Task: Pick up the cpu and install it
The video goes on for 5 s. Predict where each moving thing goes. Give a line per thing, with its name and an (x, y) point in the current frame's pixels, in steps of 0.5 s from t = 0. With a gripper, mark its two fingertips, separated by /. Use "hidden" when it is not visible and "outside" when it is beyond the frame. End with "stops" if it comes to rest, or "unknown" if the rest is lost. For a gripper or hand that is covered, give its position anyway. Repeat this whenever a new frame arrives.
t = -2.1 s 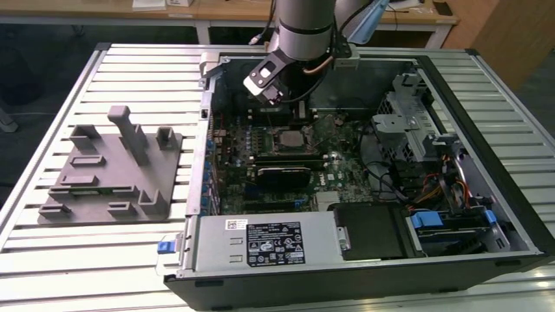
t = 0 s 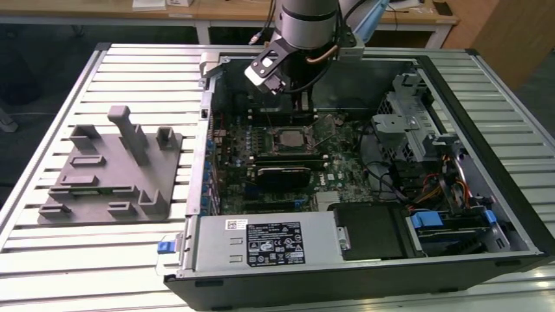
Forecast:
gripper: (297, 127)/(297, 127) (297, 127)/(297, 127) (298, 127)/(298, 127) (299, 127)/(299, 127) (301, 127)/(301, 127) (303, 127)/(303, 127) (305, 127)/(305, 127) (307, 127)/(307, 127) (308, 127)/(308, 127) stops

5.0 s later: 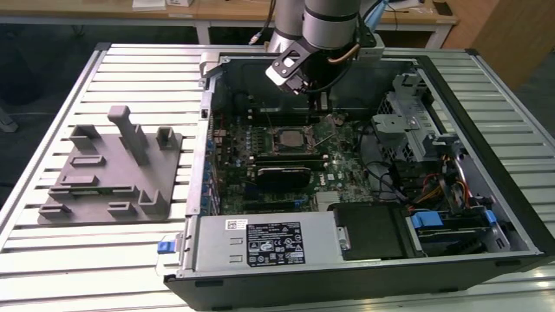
gripper: (312, 127)/(311, 126) (314, 127)/(314, 126) (316, 127)/(316, 126) (318, 126)/(318, 126) (320, 126)/(320, 126) (324, 126)/(324, 126) (328, 126)/(327, 126) (331, 126)/(331, 126) (335, 126)/(335, 126) (339, 126)/(339, 126) (343, 126)/(343, 126)

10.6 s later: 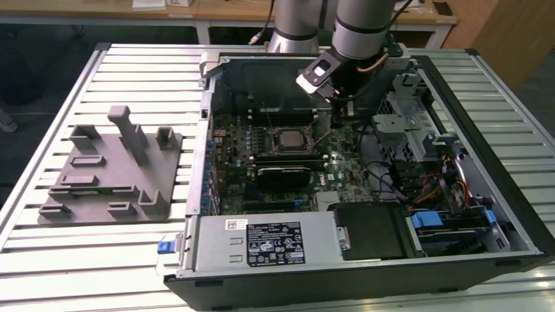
metal CPU socket cover: (320, 129) (318, 129) (317, 128) (315, 128) (313, 127) (312, 127) (310, 127) (308, 127) (304, 130) (299, 134) (293, 139)
gripper: (333, 131)/(333, 131) (330, 131)/(330, 131) (328, 131)/(328, 131) (326, 131)/(325, 131) (324, 131)/(324, 131) (322, 131)/(322, 131) (320, 131)/(320, 131) (318, 131)/(318, 131) (316, 131)/(316, 131) (314, 132)/(314, 131) (311, 132)/(311, 131)

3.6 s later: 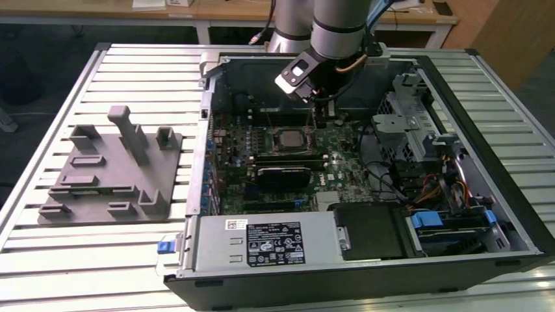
metal CPU socket cover: (308, 127) (303, 131) (297, 135) (292, 140) stops
gripper: (318, 131)/(318, 131) (316, 132)/(316, 131) (313, 132)/(313, 131) (310, 132)/(310, 131) (308, 132)/(308, 131) (307, 132)/(307, 132) (305, 132)/(305, 132) (303, 132)/(303, 132) (301, 132)/(301, 132) stops

